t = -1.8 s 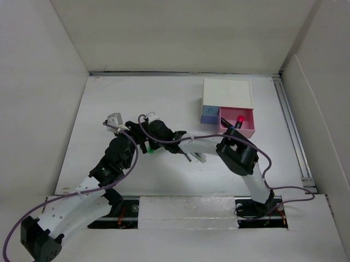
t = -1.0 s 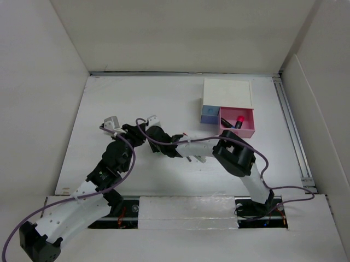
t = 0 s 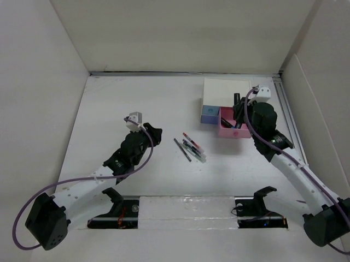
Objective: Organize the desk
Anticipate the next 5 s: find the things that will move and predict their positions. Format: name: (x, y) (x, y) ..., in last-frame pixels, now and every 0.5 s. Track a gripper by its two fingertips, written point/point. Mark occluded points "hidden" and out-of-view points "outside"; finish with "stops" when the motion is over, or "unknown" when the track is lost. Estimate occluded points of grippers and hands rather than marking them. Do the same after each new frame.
green-capped black highlighter: (237, 105) (235, 113) (231, 117) (229, 120) (228, 119) (227, 116) (227, 111) (228, 108) (228, 106) hidden hidden
pink drawer: (236, 122) (236, 122) (236, 122) (236, 122) (236, 121) (235, 118) (234, 114) (233, 111) (233, 108) stops
robot's right gripper: (234, 105)/(239, 106) (233, 114)/(240, 115) (241, 113)/(241, 113) (231, 137)/(237, 138) (233, 135)/(237, 136) (233, 132)/(234, 132) (231, 125)/(231, 125) (230, 117)/(230, 117) (229, 111)/(229, 112) (227, 109)/(228, 109) (220, 116)/(225, 118)

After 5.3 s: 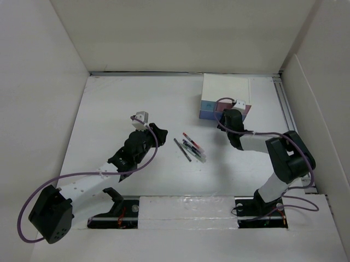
pink drawer: (233, 107) (233, 107) (233, 107) (233, 107) (232, 111) (231, 115) stops
white drawer cabinet: (225, 97) (225, 97) (225, 97) (225, 97) (224, 101) (223, 104) stops
wide blue drawer: (222, 116) (222, 116) (222, 117) (221, 121) (220, 128) (219, 133) stops
slim grey pen: (183, 150) (183, 150) (183, 150) (183, 150) (183, 150) (183, 150) (183, 150) (183, 150) (181, 150) (195, 141) (217, 127)
robot's left gripper: (162, 131)/(167, 130) (161, 130)/(166, 130) (162, 130)/(166, 130) (163, 131)/(168, 131) (163, 131)/(168, 131) (163, 130)/(168, 130) (159, 130)/(164, 129) (149, 126)/(152, 126) (150, 128)/(153, 127) stops
robot's right gripper: (221, 120)/(226, 121) (221, 116)/(224, 116) (221, 116)/(223, 116) (220, 126)/(222, 126) (216, 138)/(218, 139) (215, 143)/(222, 144) (214, 142)/(214, 142) (184, 155)/(187, 153) (186, 155)/(186, 155) (190, 137)/(190, 137) (219, 131)/(219, 131)

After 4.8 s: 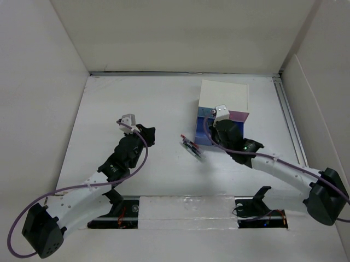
slim grey pen: (212, 130) (218, 127) hidden (220, 138) (220, 138) (220, 138) hidden (220, 138) (220, 138) hidden (220, 138)
clear green pen: (192, 152) (192, 152) (192, 152) (192, 152) (194, 151) (194, 148) (211, 130) (219, 130) (219, 136) stops
robot's right gripper: (211, 131)/(211, 131) (221, 132)/(226, 131) (206, 134)/(206, 134) (195, 155)/(196, 155) (196, 157)/(198, 156) (194, 154)/(194, 154) (214, 135)/(214, 135) (226, 134)/(227, 133) (226, 130)/(226, 130) (200, 155)/(201, 154) (196, 156)/(197, 156)

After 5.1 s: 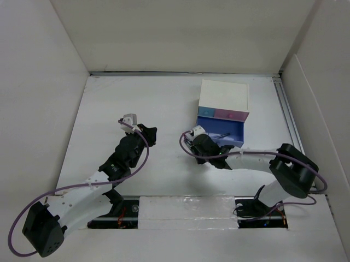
clear black pen: (193, 151) (191, 148) (203, 126) (214, 124) hidden (214, 135) stops
clear blue pen: (194, 148) (194, 148) (194, 148) (194, 148) (194, 148) (194, 148) (193, 147) (192, 146) (194, 135) (208, 125) (218, 123)
robot's right gripper: (195, 156)/(198, 155) (194, 154)/(195, 153) (213, 130)/(214, 130) (219, 132)/(227, 130) (202, 148)/(202, 148) (197, 154)/(198, 154) (197, 152)/(199, 151) (194, 152)/(197, 151) (195, 150)/(195, 150) (217, 131)/(218, 131) (220, 129)/(223, 129)

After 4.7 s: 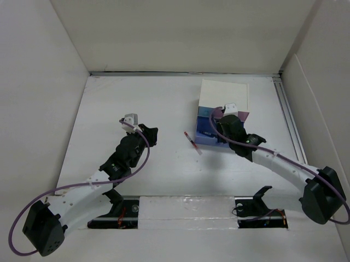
wide blue drawer: (219, 132) (219, 132) (219, 132) (219, 132) (219, 132) (219, 132) (219, 132) (219, 132) (219, 132) (219, 129) (219, 125)
clear red pen: (192, 143) (192, 143) (192, 143) (191, 143) (190, 139) (208, 128) (216, 131) (217, 132) (217, 132) (217, 131) hidden
robot's right gripper: (220, 132)/(227, 131) (206, 137)/(206, 137) (196, 154)/(201, 151) (195, 152)/(199, 150) (195, 150)/(195, 150) (210, 135)/(210, 135) (219, 136)/(227, 135) (218, 147)/(221, 147) (215, 143)/(219, 143) (217, 139)/(220, 139) (216, 128)/(219, 129)

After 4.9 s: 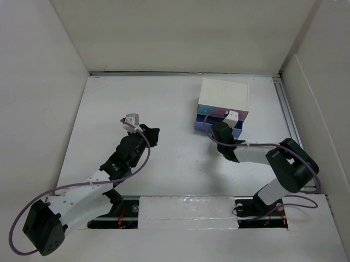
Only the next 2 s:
robot's left gripper: (155, 128)/(158, 128) (155, 129)/(158, 128) (154, 129)/(160, 128) (152, 129)/(166, 128) (145, 126)/(159, 127)
robot's right gripper: (216, 130)/(219, 130) (218, 122)/(221, 123) (215, 119)/(225, 123) (199, 132)/(216, 130) (200, 149)/(212, 136)

